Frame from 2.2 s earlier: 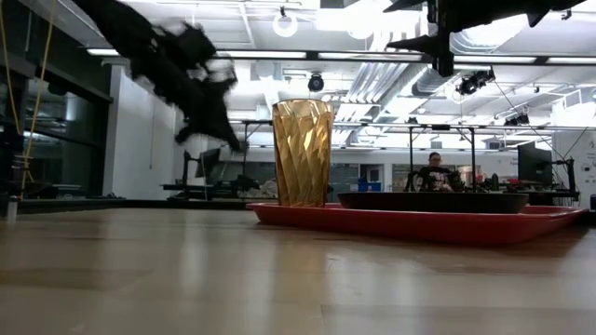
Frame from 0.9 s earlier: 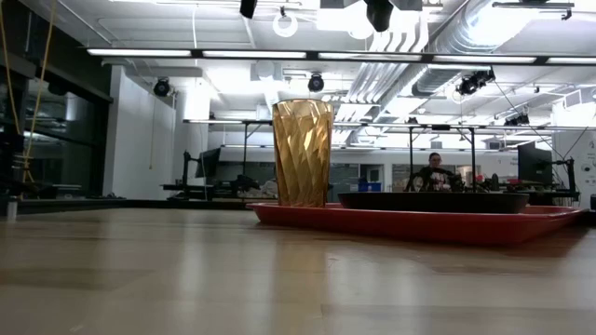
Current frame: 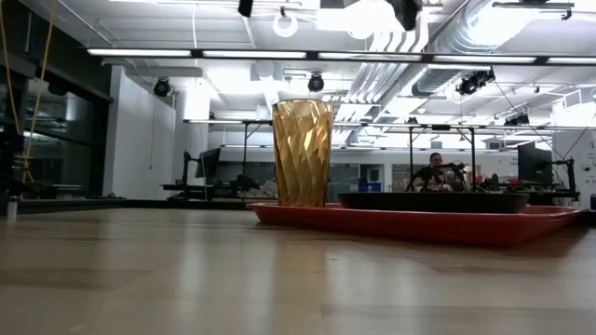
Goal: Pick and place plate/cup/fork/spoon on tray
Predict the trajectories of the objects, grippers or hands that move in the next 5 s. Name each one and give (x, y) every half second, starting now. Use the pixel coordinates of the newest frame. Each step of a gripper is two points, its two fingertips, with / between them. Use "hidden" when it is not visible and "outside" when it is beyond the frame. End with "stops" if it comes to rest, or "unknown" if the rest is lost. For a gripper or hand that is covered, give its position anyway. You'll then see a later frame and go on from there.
robot's right gripper: outside (430, 60)/(430, 60) (479, 170)/(479, 170) (476, 199)/(476, 199) (455, 197)/(455, 197) (461, 195)/(461, 195) (462, 202)/(462, 202) (461, 206)/(461, 206) (449, 204)/(449, 204) stops

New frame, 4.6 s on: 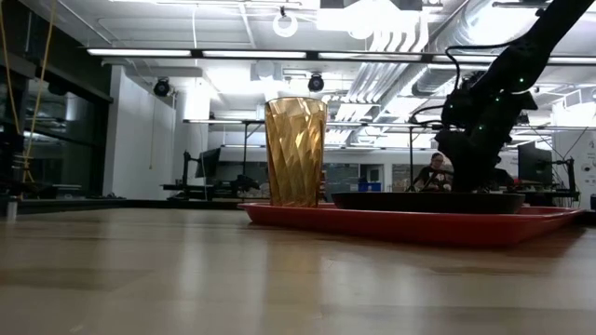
robot's left gripper: outside outside outside outside outside outside outside outside outside (141, 24)/(141, 24) (145, 45)/(145, 45)
robot's right gripper: (453, 198)/(453, 198) (450, 202)/(450, 202) (451, 208)/(452, 208) (450, 208)/(454, 210) (447, 202)/(455, 205) (458, 172)/(465, 175) (432, 107)/(436, 116) (411, 31)/(410, 37) (410, 4)/(410, 4) outside outside

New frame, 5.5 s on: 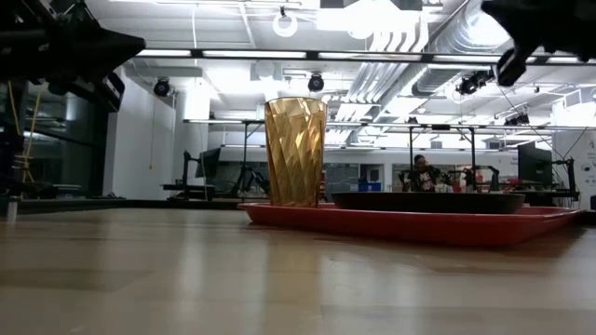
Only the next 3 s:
robot's right gripper: (483, 6)/(483, 6) (462, 87)/(462, 87) stops

